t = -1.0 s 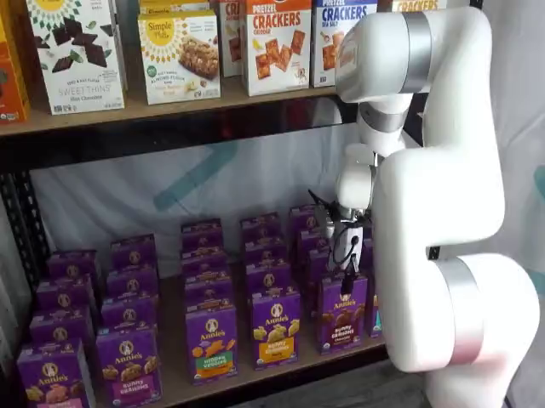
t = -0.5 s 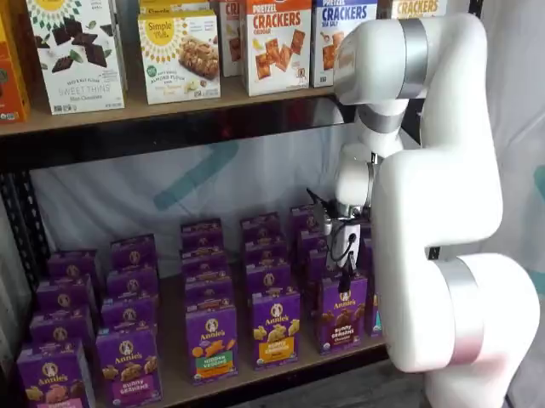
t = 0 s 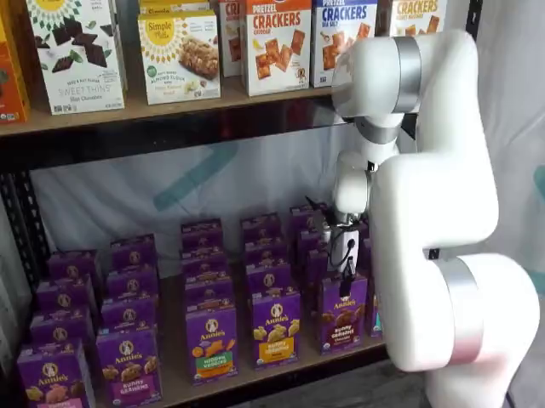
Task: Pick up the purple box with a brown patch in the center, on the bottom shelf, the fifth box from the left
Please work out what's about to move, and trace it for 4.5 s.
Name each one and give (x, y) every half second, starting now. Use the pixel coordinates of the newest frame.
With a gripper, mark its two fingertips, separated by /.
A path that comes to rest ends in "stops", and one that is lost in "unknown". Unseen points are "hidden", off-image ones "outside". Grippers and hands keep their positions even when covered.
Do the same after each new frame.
purple chocolate Bunny Grahams box: (342, 313) (342, 313) (342, 313) (342, 313) (342, 314) (343, 315) (343, 315) (344, 317) (346, 321) (348, 324)
robot gripper: (344, 297)/(335, 276) (346, 304)/(336, 284) (346, 309)/(336, 289) (344, 312)/(337, 295) (342, 313)/(339, 302) stops

